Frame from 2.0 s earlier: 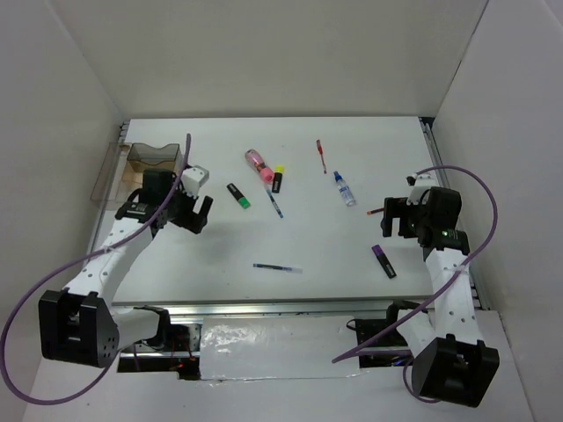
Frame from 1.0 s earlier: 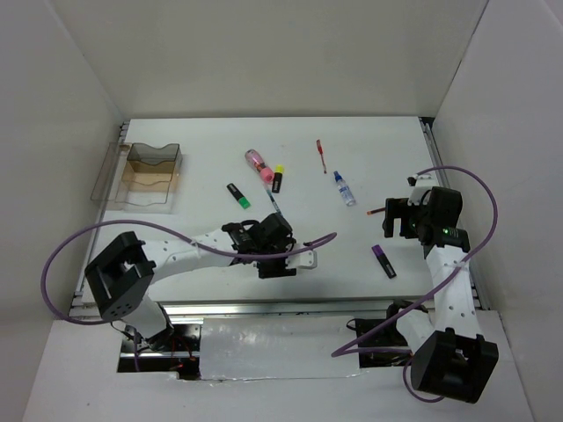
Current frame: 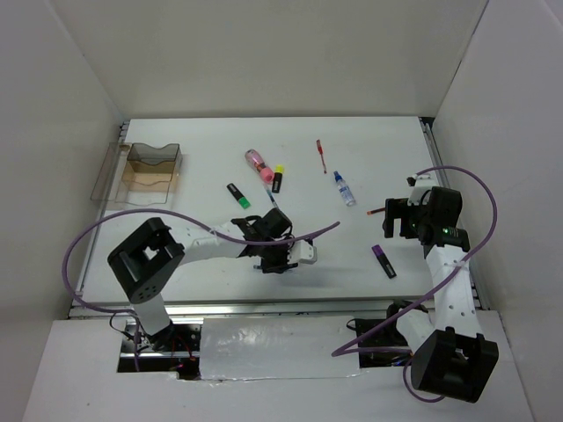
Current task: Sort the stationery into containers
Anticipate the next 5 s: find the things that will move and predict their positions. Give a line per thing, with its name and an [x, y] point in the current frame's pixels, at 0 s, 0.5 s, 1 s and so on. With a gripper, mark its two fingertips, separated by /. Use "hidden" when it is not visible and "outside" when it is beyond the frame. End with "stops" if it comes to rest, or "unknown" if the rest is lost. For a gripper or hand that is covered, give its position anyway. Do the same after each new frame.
dark blue pen: [277, 267] [249, 248] [142, 180] [95, 167] [105, 176] [110, 172] hidden [117, 184] hidden hidden hidden
robot's left gripper: [282, 267]/[282, 273] [278, 254]/[278, 257] [148, 143]/[151, 143] [102, 166]/[105, 167] [107, 176]/[109, 177] [110, 168]/[114, 169] [108, 164]/[123, 165] [135, 138]/[150, 141] [155, 175]/[171, 176] [157, 184]/[173, 183] [158, 182]/[174, 181]
robot's right gripper: [384, 225]/[414, 223] [384, 225]/[414, 223] [384, 225]/[414, 222] [384, 226]/[413, 224] [384, 226]/[413, 224] [383, 227]/[412, 224] [383, 227]/[412, 224] [330, 206]/[348, 199] [268, 212]/[285, 205] [272, 206]/[284, 202] [274, 208]/[277, 206]

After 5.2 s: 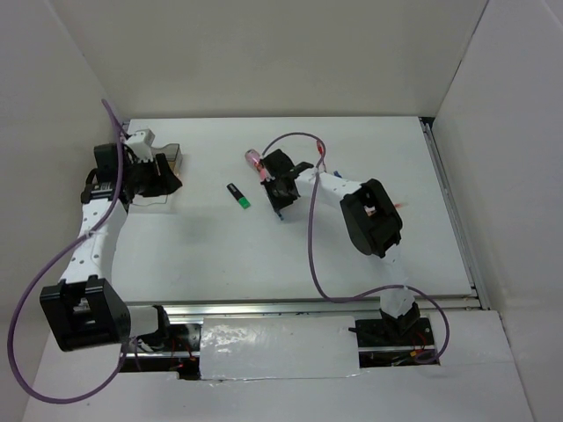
light blue pen: [274, 203] [264, 186] [255, 193] [252, 194] [245, 191] [196, 166] [123, 150] [108, 166] [111, 178] [112, 183] [112, 183]
robot's left gripper: [166, 184]/[182, 183] [214, 199]/[224, 198] [238, 186]/[243, 184] [247, 188]/[250, 186] [248, 187]/[249, 186] [210, 169]/[210, 169] [105, 135]/[105, 135] [111, 157]/[111, 157] [108, 162]/[122, 164] [125, 129]/[140, 131] [144, 128]/[157, 130]
robot's right gripper: [277, 209]/[277, 209] [268, 189]/[268, 189] [261, 201]/[261, 201] [258, 201]/[258, 201] [256, 202]/[256, 202] [267, 184]/[278, 184] [299, 156]/[311, 157] [301, 161]/[313, 162] [302, 151]/[314, 152] [310, 146]/[317, 145] [313, 156]/[326, 156]

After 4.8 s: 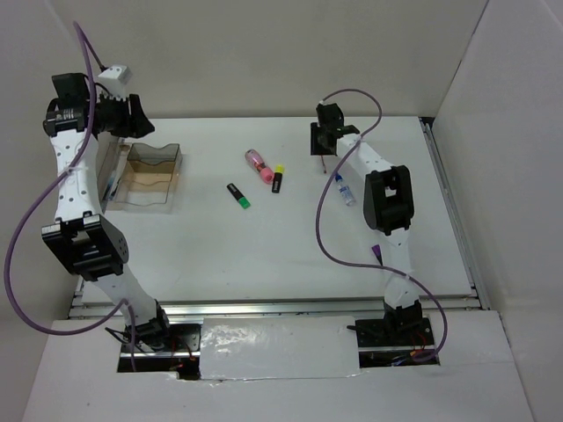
red pen: [321, 156] [321, 156] [321, 156] [321, 156] [319, 156] [290, 162] [262, 173] [246, 182] [241, 182] [189, 146] [97, 159]
robot's left gripper: [140, 125]/[154, 127] [144, 128]/[158, 129] [147, 131]/[160, 132] [144, 134]/[158, 133] [146, 138]/[159, 137] [185, 171]/[192, 169] [233, 178]/[237, 179] [241, 179]/[244, 178] [243, 173]/[243, 172] [195, 138]/[197, 138] [84, 146]/[88, 145]
robot's right gripper: [314, 153]/[324, 152] [314, 159]/[331, 159] [315, 162]/[328, 163] [319, 167]/[326, 168] [322, 169]/[322, 169] [297, 179]/[297, 179] [270, 189]/[270, 189] [256, 197]/[256, 197] [249, 199]/[249, 199] [273, 175]/[287, 175] [331, 177]/[349, 178]

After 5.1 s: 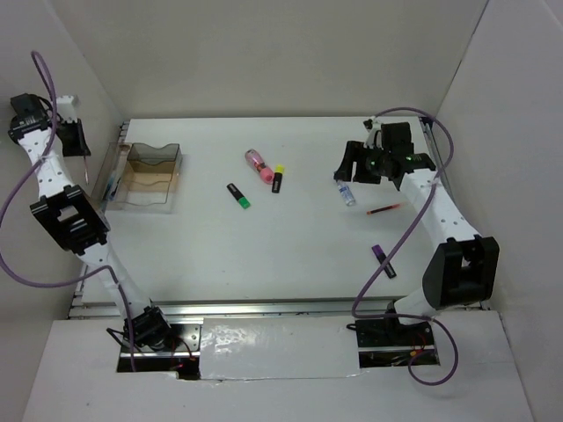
red pen: [84, 162] [102, 173] [110, 177] [114, 183] stops
orange and black pen: [384, 208] [384, 208] [384, 208] [384, 208] [384, 208] [384, 208] [383, 207] [380, 207] [364, 210] [317, 206] [281, 225]
robot's left gripper: [87, 153]/[90, 152] [104, 163]/[107, 163] [108, 171]/[120, 172] [115, 159]/[128, 161] [143, 143]/[155, 150] [149, 151]/[161, 157] [150, 150]/[161, 156] [149, 150]/[160, 157] [150, 143]/[162, 152] [230, 186]/[230, 206] [272, 235]/[267, 244]
robot's right gripper: [334, 177]/[352, 178] [341, 185]/[358, 189] [350, 185]/[368, 190] [386, 181]/[400, 177] [394, 200]/[409, 190] [397, 202]/[408, 189] [392, 212]/[399, 202] [395, 216]/[396, 214] [389, 217]/[390, 216] [330, 218]/[330, 216] [289, 245]/[289, 244]

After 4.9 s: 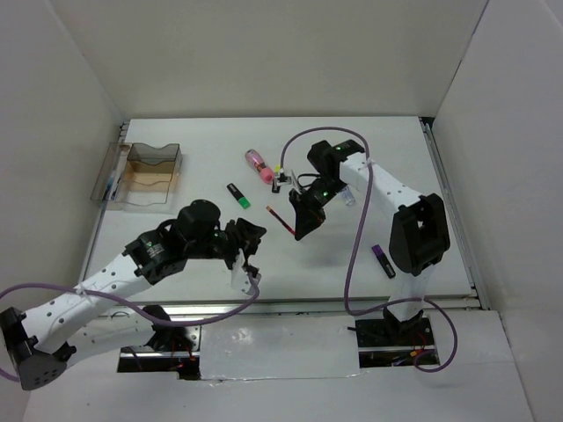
orange and black pen: [283, 222] [271, 234] [266, 243] [219, 221] [163, 194] [107, 167] [110, 182] [112, 185] [112, 185] hidden [112, 185]
robot's left gripper: [266, 230]/[262, 240] [274, 234]/[268, 245] [270, 240]/[268, 242] [254, 244]/[253, 246] [145, 160]/[148, 161] [105, 154]/[107, 154] [107, 165]/[116, 165] [110, 155]/[125, 156] [124, 143]/[141, 146] [180, 155]/[191, 166] [244, 177]/[241, 193]
robot's right gripper: [295, 239]/[295, 237] [282, 250]/[281, 249] [279, 256]/[278, 255] [295, 209]/[297, 203] [333, 182]/[340, 179] [330, 198]/[337, 195] [331, 201]/[338, 197] [315, 208]/[324, 203] [239, 188]/[251, 182] [253, 200]/[267, 195] [331, 173]/[345, 173]

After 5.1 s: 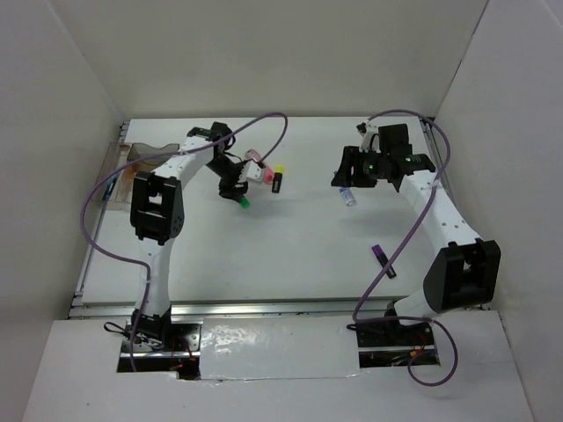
green-capped black highlighter: [238, 195] [237, 197] [237, 197] [196, 168] [154, 138] [154, 145] [157, 153] [159, 158] stops
robot's left gripper: [247, 187]/[241, 203] [244, 192]/[237, 207] [236, 195]/[233, 201] [216, 168]/[217, 175] [149, 136]/[153, 143] [152, 138]/[154, 146] [156, 146]/[157, 154] [155, 136]/[159, 151] [201, 118]/[211, 130] [266, 146]/[277, 149] [269, 172]/[284, 174]

